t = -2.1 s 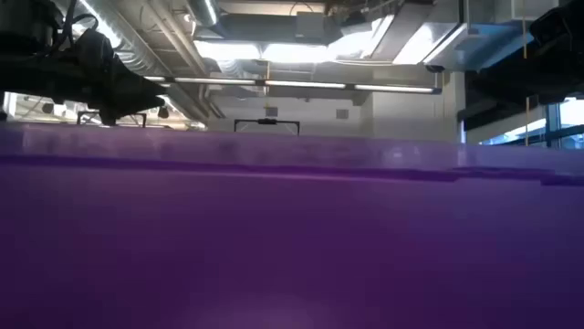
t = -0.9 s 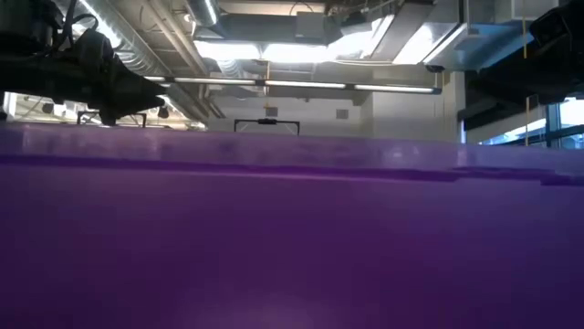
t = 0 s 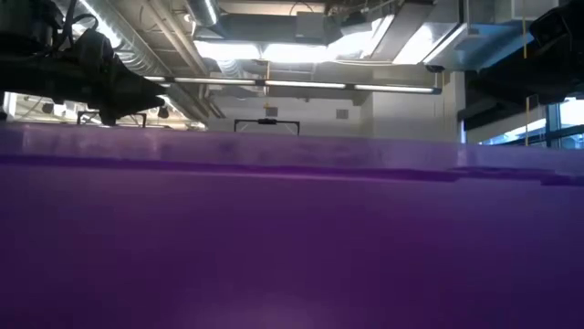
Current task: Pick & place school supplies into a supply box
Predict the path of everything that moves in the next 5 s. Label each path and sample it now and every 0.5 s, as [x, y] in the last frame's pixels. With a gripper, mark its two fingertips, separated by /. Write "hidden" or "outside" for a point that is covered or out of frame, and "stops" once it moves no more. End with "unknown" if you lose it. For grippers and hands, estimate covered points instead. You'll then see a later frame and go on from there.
robot's left gripper: [165, 101]/[165, 91] [165, 101]/[165, 91] [165, 101]/[165, 91] [165, 99]/[165, 89] [165, 98]/[165, 88] [165, 95]/[162, 84] [164, 91]/[160, 79] [167, 79]/[162, 68] [158, 86]/[155, 75] [95, 146]/[84, 138] [22, 188]/[8, 186]
robot's right gripper: [478, 81]/[464, 89] [478, 81]/[464, 89] [478, 82]/[464, 88] [478, 80]/[464, 89] [471, 83]/[460, 91] [469, 85]/[459, 92] [467, 87]/[458, 93] [467, 87]/[458, 93] [461, 90]/[455, 97] stops

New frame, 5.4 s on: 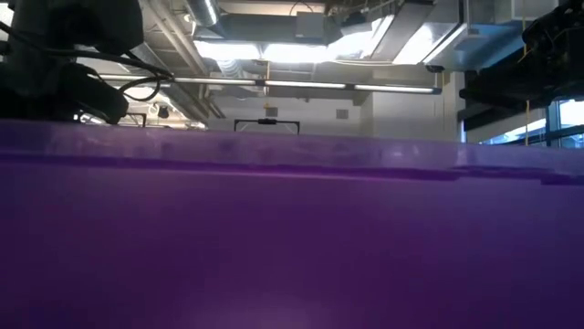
purple plastic supply box: [292, 232] [292, 232] [292, 232] [292, 232] [292, 232] [292, 232] [292, 232] [292, 232] [291, 226] [288, 212] [288, 228]
robot's left gripper: [20, 194]/[8, 194] [38, 195]/[17, 194] [40, 195]/[19, 193] [7, 218]/outside [9, 226]/outside [29, 215]/[23, 216] [157, 124]/[153, 120] [219, 100]/[216, 91] [218, 170]/[219, 164] [173, 226]/[169, 226] [186, 224]/[179, 224]

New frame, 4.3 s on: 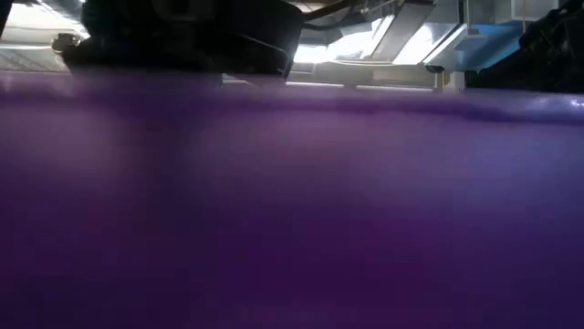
purple plastic supply box: [287, 206] [288, 221] [288, 234] stops
robot's left gripper: [164, 228]/[161, 228] [179, 225]/[172, 226] [191, 223]/[181, 223] [162, 112]/[155, 95] [142, 49]/[136, 33] [91, 83]/[89, 71] [4, 129]/outside [7, 167]/[7, 171] outside stops

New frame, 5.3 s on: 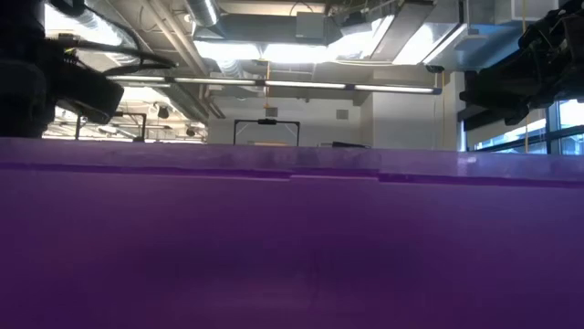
yellow pencil: hidden hidden hidden [69, 113] [230, 99] hidden hidden hidden hidden hidden hidden
robot's left gripper: outside outside outside [132, 120]/[132, 114] [319, 94]/[323, 85] [332, 190]/[336, 187] [323, 213]/[326, 212] [320, 214]/[327, 209] [327, 134]/[333, 111] [221, 146]/[209, 145] [158, 127]/[147, 124]

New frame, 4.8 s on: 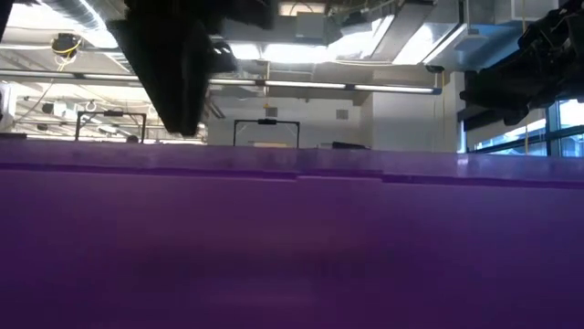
black pen with silver tip: hidden hidden hidden hidden hidden hidden hidden hidden hidden [208, 42] [272, 90]
robot's left gripper: [189, 137]/[177, 134] [131, 167]/[118, 169] [132, 211]/[115, 214] [117, 228]/[102, 232] [127, 226]/[114, 230] [125, 227]/[115, 229] [92, 231]/[89, 231] outside outside [205, 39]/[205, 33] [264, 94]/[263, 89]

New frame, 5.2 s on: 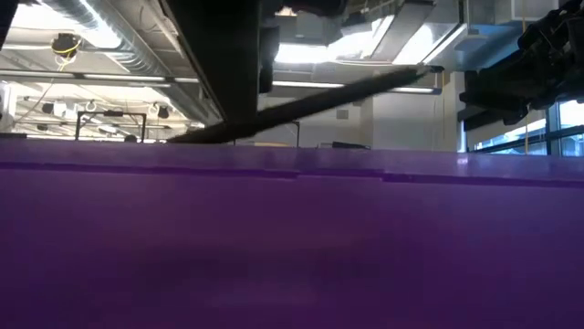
black pen with silver tip: [297, 109] [297, 149] hidden hidden hidden hidden hidden hidden hidden hidden hidden
robot's left gripper: [245, 135]/[244, 132] [230, 199]/[229, 197] [231, 216]/[231, 215] [214, 234]/[213, 233] [208, 230]/[200, 225] [284, 110]/[281, 103] [259, 77]/[258, 73] [223, 83]/[222, 81] [207, 98]/[206, 96] [191, 36]/[189, 33] [185, 24]/[184, 21]
robot's right gripper: [461, 91]/[455, 100] [462, 91]/[455, 100] [462, 91]/[455, 100] [462, 91]/[455, 100] [462, 91]/[455, 100] [461, 87]/[455, 98] [462, 101]/[455, 113] [439, 141]/[441, 150] [406, 149]/[411, 157] [389, 184]/[395, 189] [424, 207]/[434, 207]

